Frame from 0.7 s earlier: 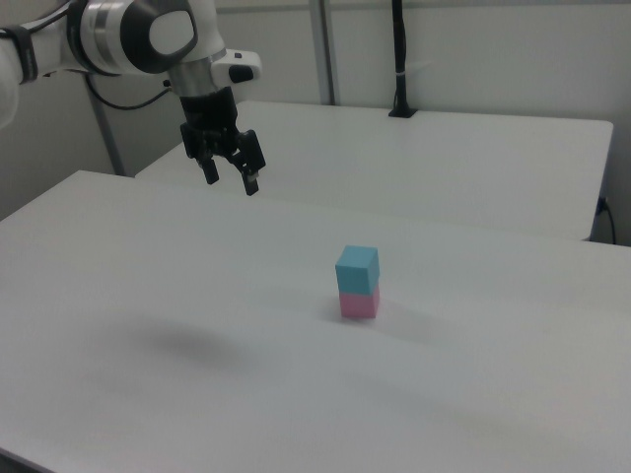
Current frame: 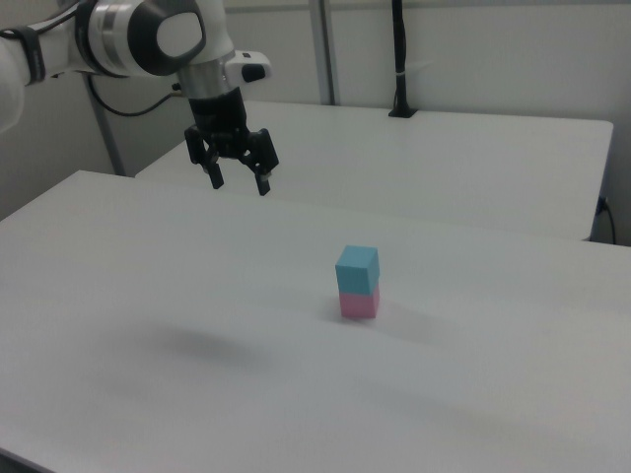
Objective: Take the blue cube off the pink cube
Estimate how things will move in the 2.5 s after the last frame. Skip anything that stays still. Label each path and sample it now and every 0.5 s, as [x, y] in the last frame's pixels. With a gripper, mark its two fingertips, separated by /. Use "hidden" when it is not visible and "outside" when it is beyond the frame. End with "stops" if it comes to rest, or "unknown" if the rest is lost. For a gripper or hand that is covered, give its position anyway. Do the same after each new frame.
blue cube: [358, 270] [358, 270] [358, 270] [357, 269] [340, 265] [281, 254]
gripper: [265, 193]/[222, 187] [354, 230]/[308, 229] [378, 255]/[333, 254] [381, 266]/[337, 265] [367, 265]/[341, 263] [296, 254]/[273, 251]

